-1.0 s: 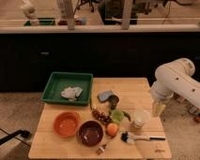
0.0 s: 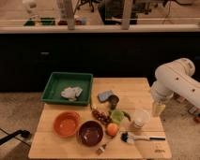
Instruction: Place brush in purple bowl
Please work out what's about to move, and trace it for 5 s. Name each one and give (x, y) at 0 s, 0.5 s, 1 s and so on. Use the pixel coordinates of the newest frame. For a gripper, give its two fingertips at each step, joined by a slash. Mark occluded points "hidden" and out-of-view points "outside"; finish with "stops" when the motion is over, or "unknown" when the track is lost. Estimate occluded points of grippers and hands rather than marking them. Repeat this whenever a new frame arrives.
robot's right gripper: (155, 116)/(149, 93) (155, 116)/(149, 93) (151, 120)/(147, 97) (148, 122)/(145, 99) (146, 125)/(143, 102) (143, 129)/(140, 106) (148, 135)/(145, 110) (151, 141)/(147, 115) (156, 147)/(151, 120) (157, 150)/(152, 124) (156, 156)/(151, 129)

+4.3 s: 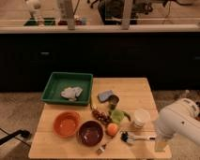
robot's right gripper: (157, 149)/(152, 123) (156, 152)/(151, 126) (153, 157)/(148, 130) (149, 156)/(145, 131) (146, 157)/(143, 132) (146, 157)/(143, 132) (145, 156)/(143, 133) (145, 157)/(143, 133) (144, 151)/(143, 135) (144, 156)/(142, 133) (146, 153)/(145, 130)

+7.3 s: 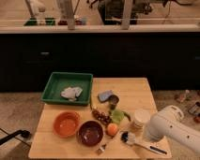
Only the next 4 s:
robot's right gripper: (144, 140)/(143, 136) (143, 146)/(144, 133) (142, 152)/(144, 128) (141, 153)/(143, 130) (141, 154)/(142, 134) (141, 147)/(141, 141) (142, 146)/(142, 145) (143, 145)/(143, 144) (143, 141)/(144, 139)

